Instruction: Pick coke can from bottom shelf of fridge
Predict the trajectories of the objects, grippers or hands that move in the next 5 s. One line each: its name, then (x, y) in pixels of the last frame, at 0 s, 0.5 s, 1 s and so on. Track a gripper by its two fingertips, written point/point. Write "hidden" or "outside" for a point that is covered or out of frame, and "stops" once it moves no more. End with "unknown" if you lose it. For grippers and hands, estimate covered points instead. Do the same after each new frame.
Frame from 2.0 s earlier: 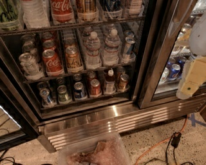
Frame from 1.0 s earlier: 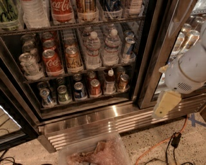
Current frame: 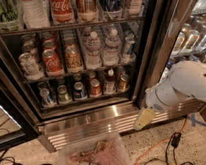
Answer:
robot gripper: (136, 129)/(146, 91) (134, 127)/(146, 91) (130, 127)/(145, 96) (125, 127)/(143, 99) (120, 126)/(142, 99) (117, 122)/(141, 98) (108, 118)/(134, 96) (95, 112)/(122, 92) (90, 111)/(116, 92) (89, 113)/(115, 94) (87, 115)/(113, 97)

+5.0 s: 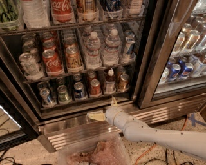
robot gripper: (87, 115)/(113, 97) (85, 113)/(109, 98) (84, 110)/(104, 98) (86, 106)/(102, 96) (90, 103)/(106, 95) (90, 101)/(104, 94) (89, 99)/(101, 93) (89, 96)/(101, 91) (89, 94)/(101, 88) (87, 91)/(101, 85) (87, 90)/(101, 84)

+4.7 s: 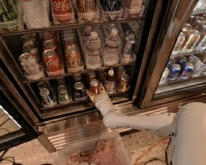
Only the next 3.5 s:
red coke can: (95, 87) (95, 87) (94, 88) (94, 88) (93, 82) (92, 81) (92, 85) (94, 93)
red coke can: (92, 79) (92, 79) (92, 79) (92, 79) (92, 80) hidden hidden (95, 87)
robot gripper: (87, 90)/(101, 83) (87, 90)/(101, 84) (87, 90)/(100, 84) (87, 90)/(100, 84) (86, 85)/(99, 78) (84, 84)/(98, 76) (85, 90)/(97, 81) (86, 99)/(99, 89)

